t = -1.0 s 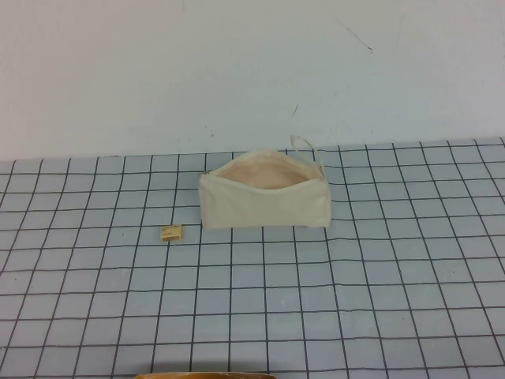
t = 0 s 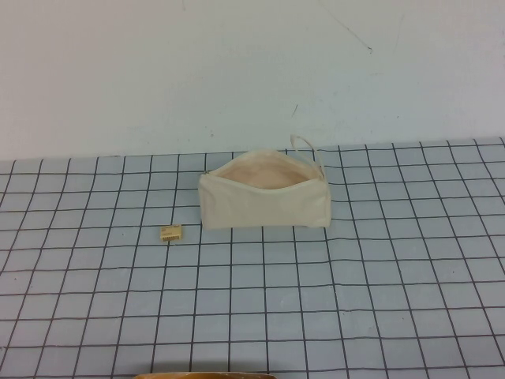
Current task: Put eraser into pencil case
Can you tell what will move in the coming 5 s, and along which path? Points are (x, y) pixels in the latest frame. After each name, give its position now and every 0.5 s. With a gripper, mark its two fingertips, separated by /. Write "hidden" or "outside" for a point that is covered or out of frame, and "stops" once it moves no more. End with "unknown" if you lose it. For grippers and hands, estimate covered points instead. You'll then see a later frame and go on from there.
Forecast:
robot's left gripper: outside outside outside outside outside (28, 207)/(28, 207) (117, 228)/(117, 228) (149, 212)/(182, 220) (153, 225)/(182, 225) (159, 235)/(187, 234) (158, 238)/(177, 239)

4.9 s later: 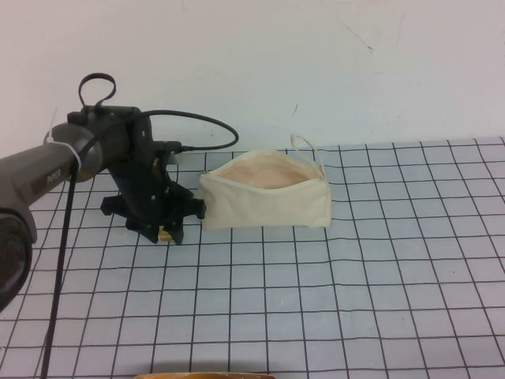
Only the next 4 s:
robot's left gripper: (162, 237)/(181, 237) (184, 148)/(204, 151) (251, 156)/(270, 161) (242, 151)/(261, 156) (206, 144)/(207, 144) (70, 269)/(70, 269) outside outside outside

